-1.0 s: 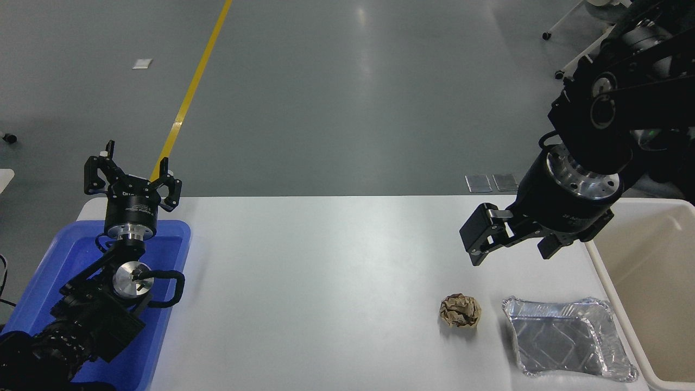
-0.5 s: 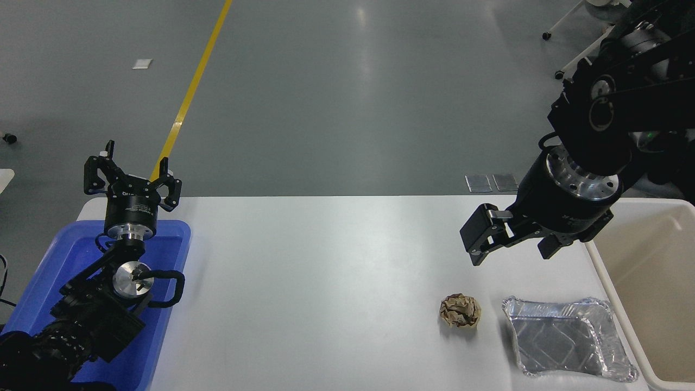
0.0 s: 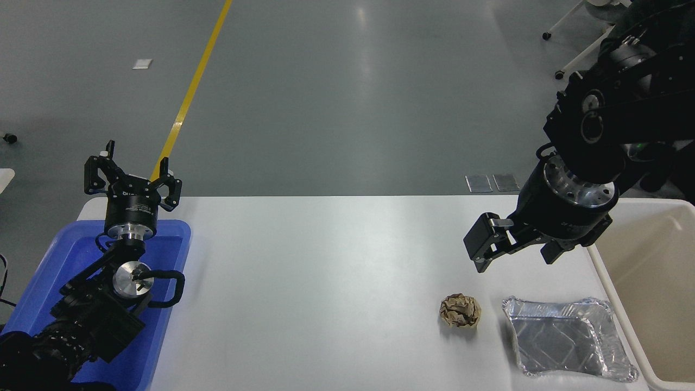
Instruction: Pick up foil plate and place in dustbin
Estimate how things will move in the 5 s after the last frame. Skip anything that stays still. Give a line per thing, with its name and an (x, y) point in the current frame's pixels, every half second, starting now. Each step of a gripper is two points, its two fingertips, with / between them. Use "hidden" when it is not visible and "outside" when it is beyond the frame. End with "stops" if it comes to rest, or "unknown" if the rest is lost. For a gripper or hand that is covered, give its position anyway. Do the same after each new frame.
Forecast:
silver foil plate: (568, 339) (568, 339) (568, 339) (568, 339) (568, 339) (568, 339) (569, 339) (575, 328) (597, 264) (635, 156) (667, 77)
right gripper: (479, 269)/(547, 261) (512, 279)/(574, 269) (565, 310)/(609, 302) (585, 331)/(607, 331) (588, 327)/(602, 332) (587, 328)/(595, 337) (591, 328)/(595, 338) (600, 317)/(604, 325) (612, 300)/(617, 308) outside outside

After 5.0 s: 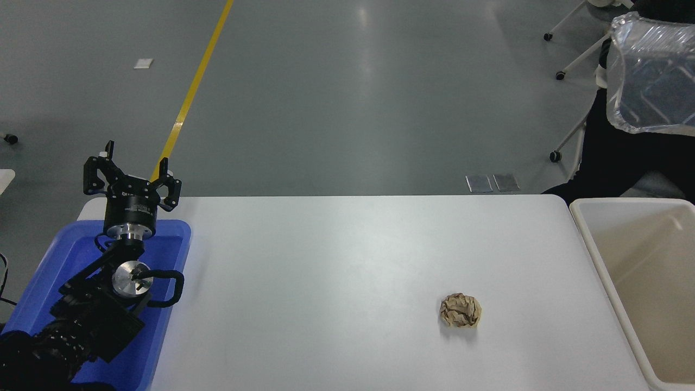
silver foil plate: (667, 76) (693, 110) (690, 179) (677, 231) (659, 258) hidden hidden hidden hidden hidden hidden
right gripper: outside outside outside outside (678, 283)/(691, 286) (690, 275)/(694, 279) outside (631, 137)/(654, 152) (581, 147)/(613, 160) (504, 180)/(561, 182) (459, 247)/(520, 236)

